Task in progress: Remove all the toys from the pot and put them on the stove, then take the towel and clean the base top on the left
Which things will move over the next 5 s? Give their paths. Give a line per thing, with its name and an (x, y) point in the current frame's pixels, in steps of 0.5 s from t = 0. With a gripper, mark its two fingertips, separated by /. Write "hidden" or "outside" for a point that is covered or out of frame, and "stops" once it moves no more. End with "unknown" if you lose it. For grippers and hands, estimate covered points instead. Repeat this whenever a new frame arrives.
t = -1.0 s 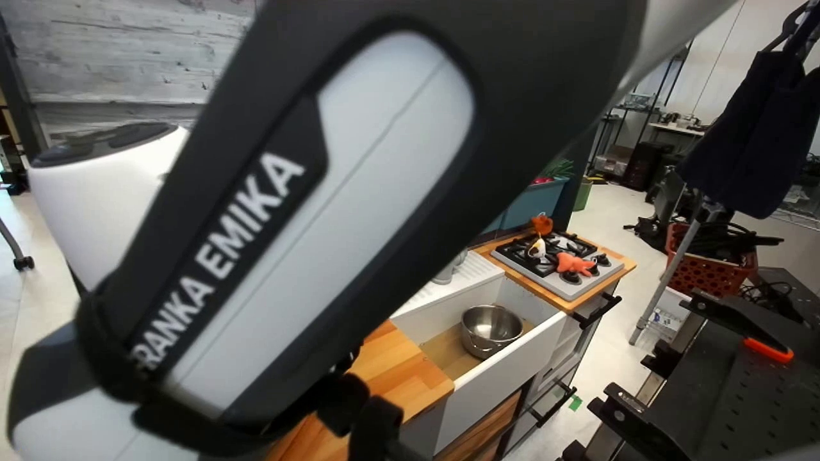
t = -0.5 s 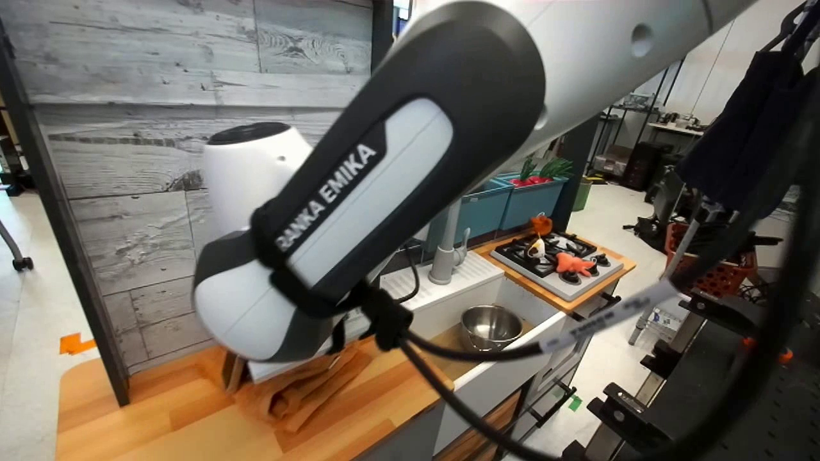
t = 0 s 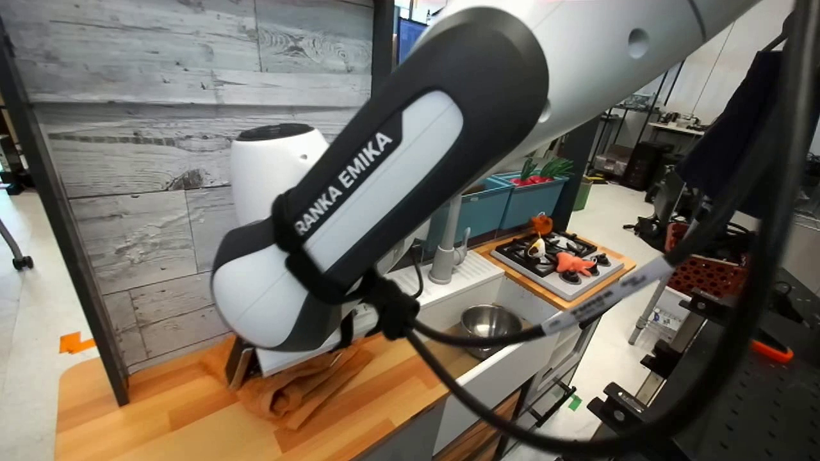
orange towel: (290, 371) (240, 423) (302, 356) (270, 384) (226, 423) (289, 367) (266, 392) (235, 431) (267, 437) (301, 441) (355, 415)
gripper: (336, 358)/(277, 385) (274, 412)/(195, 457) (366, 334)/(314, 354) (307, 376)/(242, 411) (273, 409)/(195, 453) (351, 343)/(297, 363) (286, 406)/(212, 447) (308, 390)/(239, 424) (361, 349)/(307, 372) (334, 431)/outside (407, 390)/(350, 431)

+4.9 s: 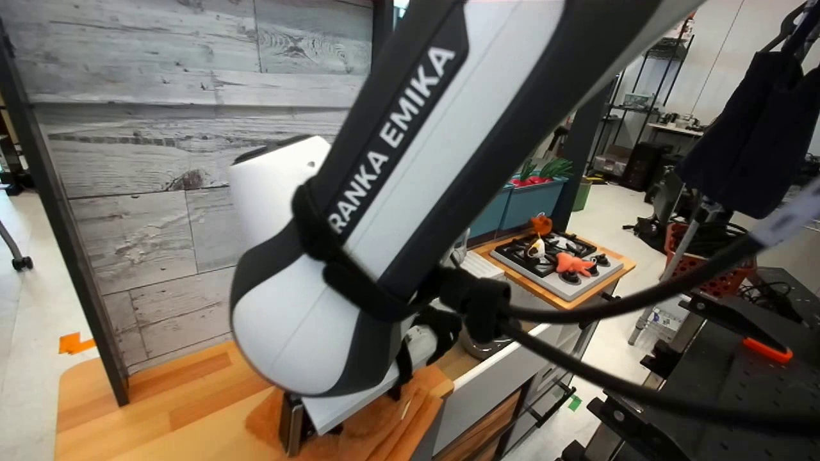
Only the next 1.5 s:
orange towel: (351, 417) (382, 396) (342, 415) (336, 417)
gripper: (395, 401)/(336, 446) (430, 371)/(379, 407) (378, 367)/(313, 428) (352, 243)/(257, 302)

